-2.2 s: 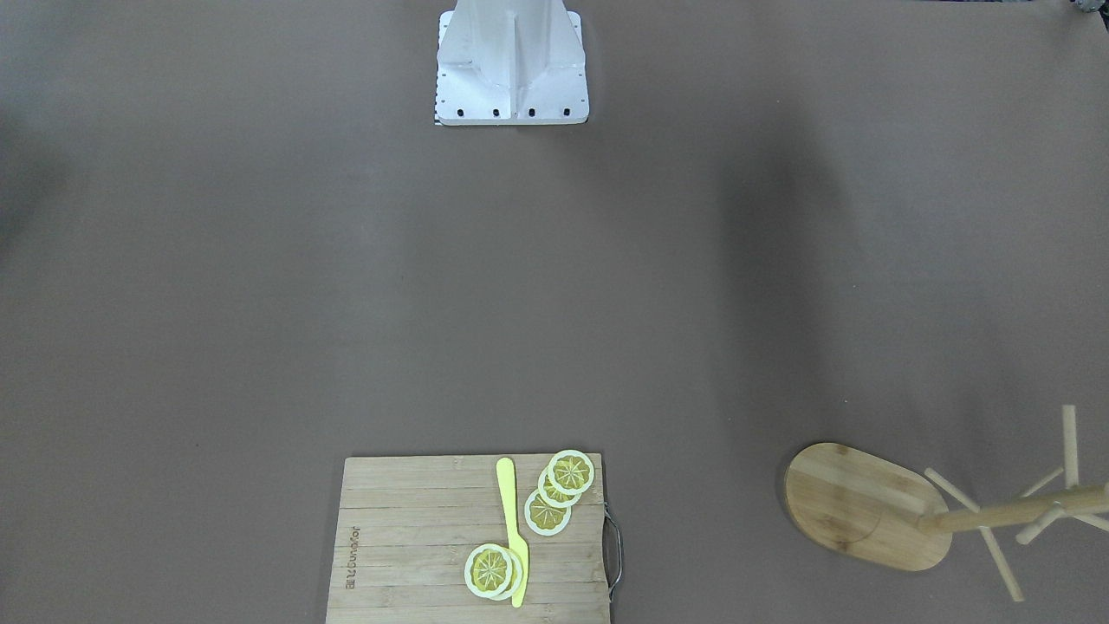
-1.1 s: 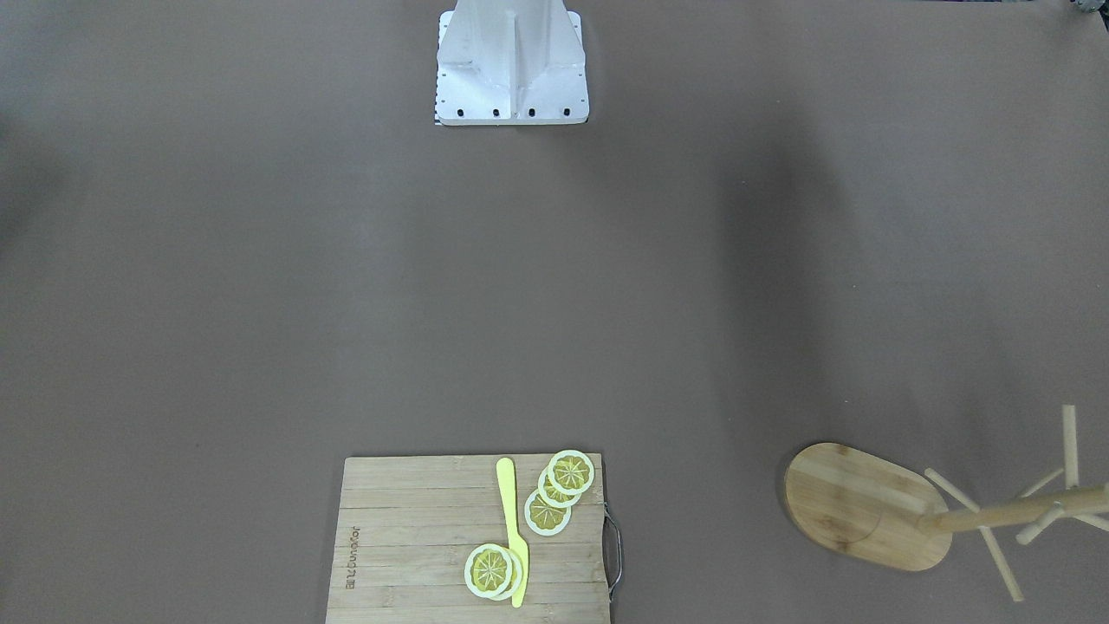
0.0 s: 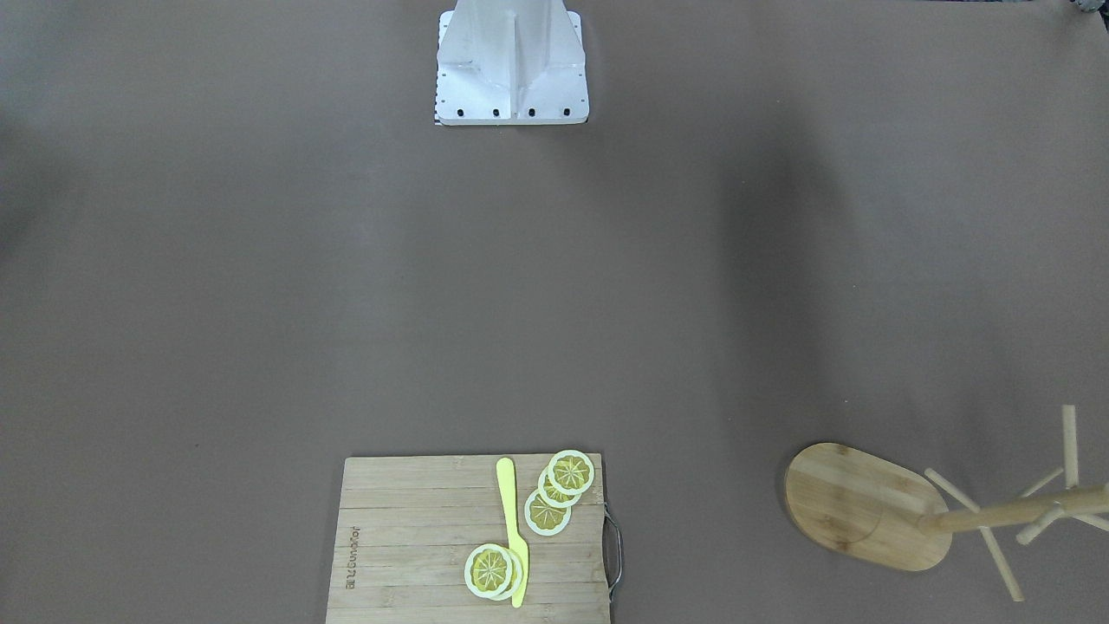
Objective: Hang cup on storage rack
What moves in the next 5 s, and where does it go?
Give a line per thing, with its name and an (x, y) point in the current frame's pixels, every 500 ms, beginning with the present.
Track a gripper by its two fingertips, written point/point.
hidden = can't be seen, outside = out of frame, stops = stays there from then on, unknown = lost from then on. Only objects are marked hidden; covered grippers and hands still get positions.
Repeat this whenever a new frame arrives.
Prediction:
blue mug with yellow interior: hidden hidden hidden hidden hidden hidden (369, 312) (409, 314) (472, 317) (499, 317) (512, 319)
robot's right gripper: outside outside outside outside outside (36, 334)/(33, 334) (290, 309)/(288, 308) (405, 291)/(403, 289) (456, 301)/(454, 300) (486, 305)/(484, 303) (499, 299)/(496, 296)

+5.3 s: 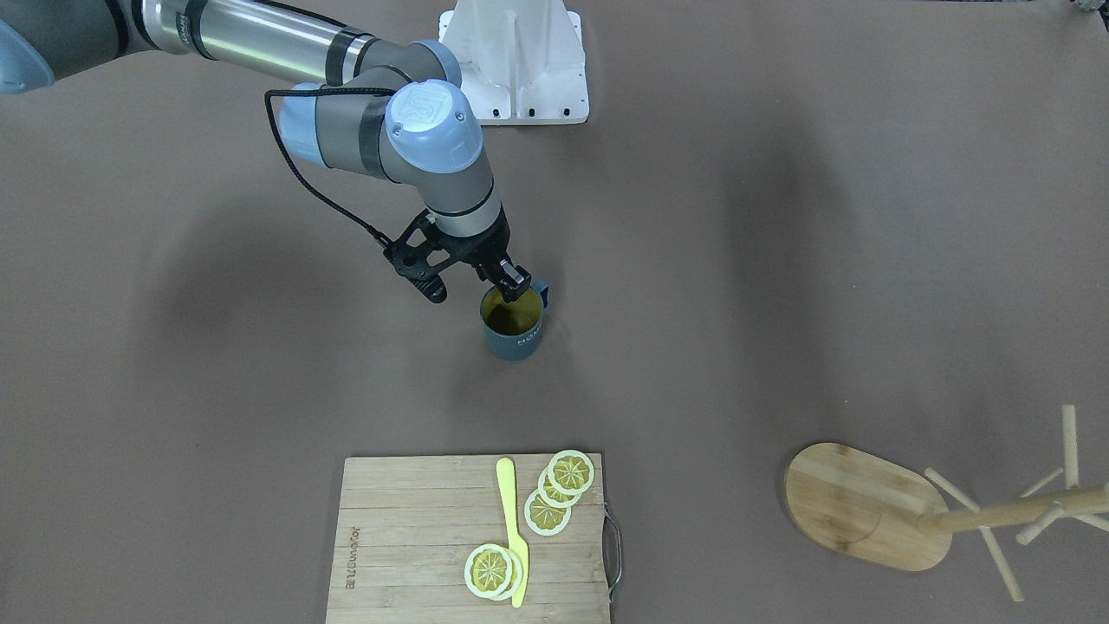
robot's left gripper: outside outside outside (1061, 255)/(975, 217) (860, 299)/(787, 256) (712, 304)/(653, 266) (622, 281)/(574, 244) (573, 271)/(528, 236) (556, 291)/(510, 258) (562, 301)/(518, 270) (552, 306)/(526, 287)
robot's right gripper: (512, 301)/(492, 283) (531, 298)/(486, 261) (443, 286)/(398, 250) (320, 319)/(274, 284) (221, 356)/(171, 322) (149, 381)/(98, 347) (142, 383)/(91, 349) (146, 381)/(94, 348) stops

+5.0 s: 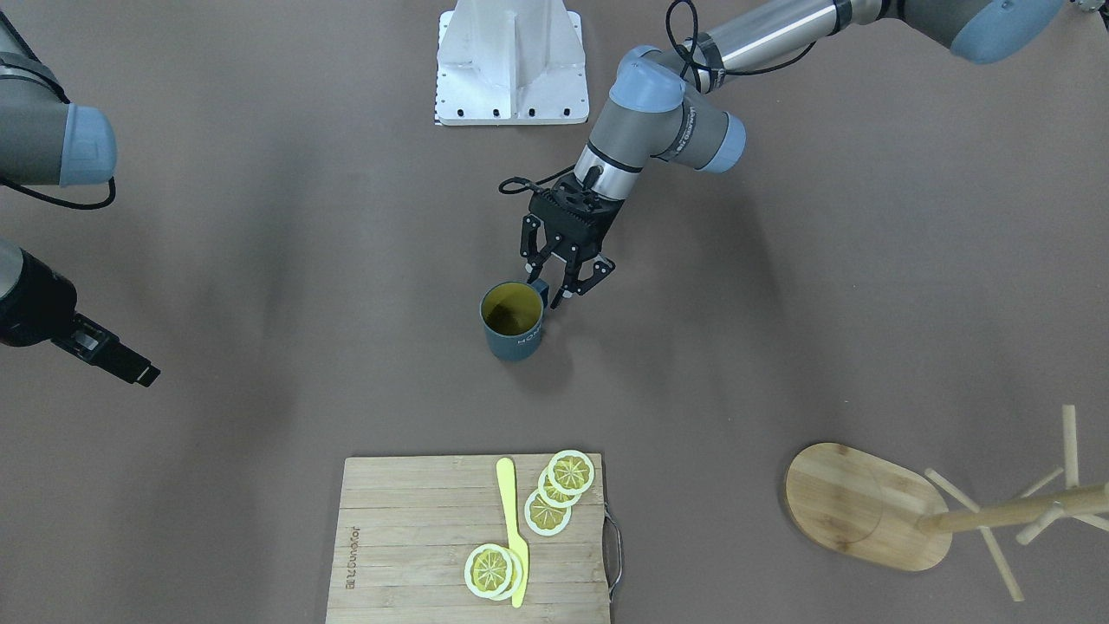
blue mug with yellow interior: (515, 321) (513, 319) (579, 351) (654, 386) (732, 436) (818, 506) (903, 577) (928, 575) (947, 566) (966, 556) (970, 551)
robot's left gripper: (553, 306)/(526, 287) (540, 304)/(525, 293) (548, 310)/(536, 301) (645, 335)/(630, 326) (731, 395)/(717, 391) (804, 491)/(795, 493) (857, 532)/(856, 537) (875, 528)/(885, 534) (907, 515)/(926, 522) (926, 513)/(948, 520) (937, 503)/(960, 510)
robot's right gripper: (153, 378)/(101, 345) (153, 377)/(102, 344) (149, 375)/(99, 342) (146, 372)/(95, 340) (147, 372)/(96, 340) (147, 371)/(97, 339) (151, 366)/(99, 335) (153, 364)/(101, 333) (157, 364)/(105, 334) (166, 359)/(112, 330) (172, 357)/(117, 329)

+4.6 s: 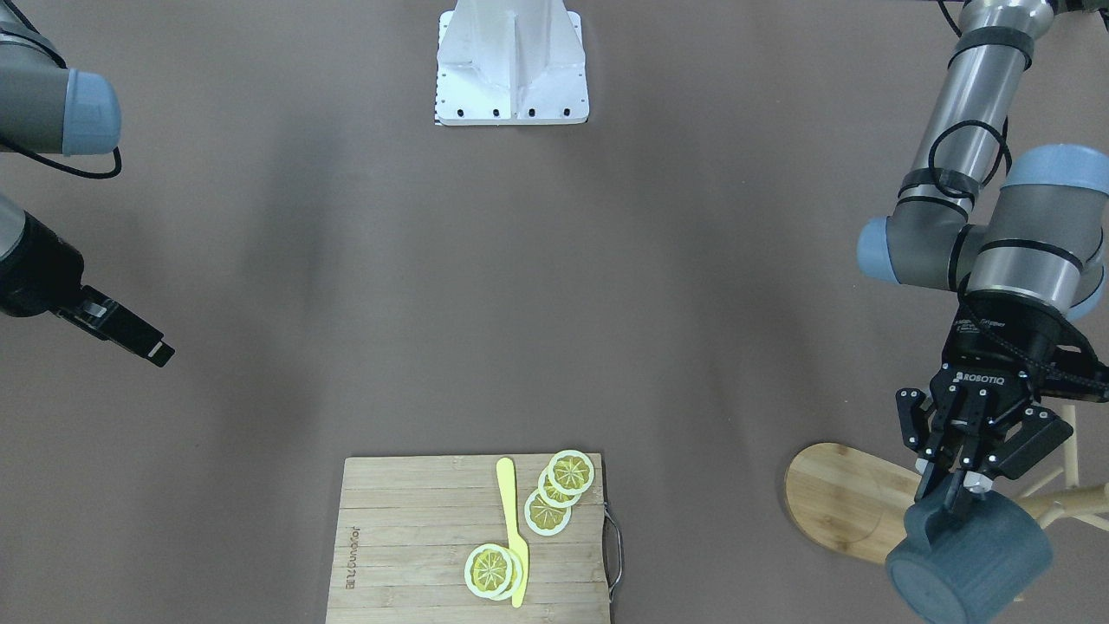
blue mug with yellow interior: (969, 555) (970, 550) (978, 539) (986, 527) (992, 516) (997, 518) (1006, 531) stops
robot's left gripper: (928, 511)/(950, 518) (937, 503)/(960, 510) (946, 497)/(969, 505) (956, 487)/(980, 494) (967, 475)/(991, 482) (965, 474)/(995, 483) (940, 453)/(1044, 482) (999, 414)/outside outside outside outside
robot's right gripper: (167, 359)/(113, 330) (172, 357)/(118, 329) (175, 357)/(120, 329) (182, 356)/(127, 329) (184, 356)/(129, 328) (183, 356)/(128, 328) (185, 355)/(129, 328) (185, 353)/(129, 327) (178, 356)/(122, 331) (113, 364)/(50, 344) outside

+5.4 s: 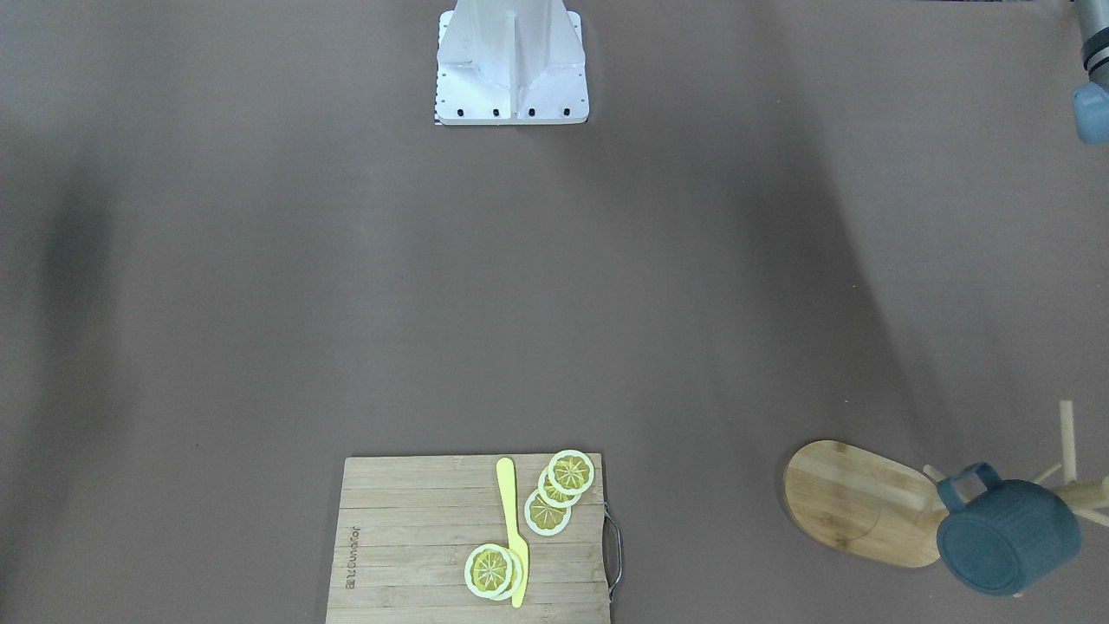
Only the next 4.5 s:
robot's left gripper: outside outside outside outside outside/(1087, 264) outside/(1082, 252) outside/(1101, 229) outside stops

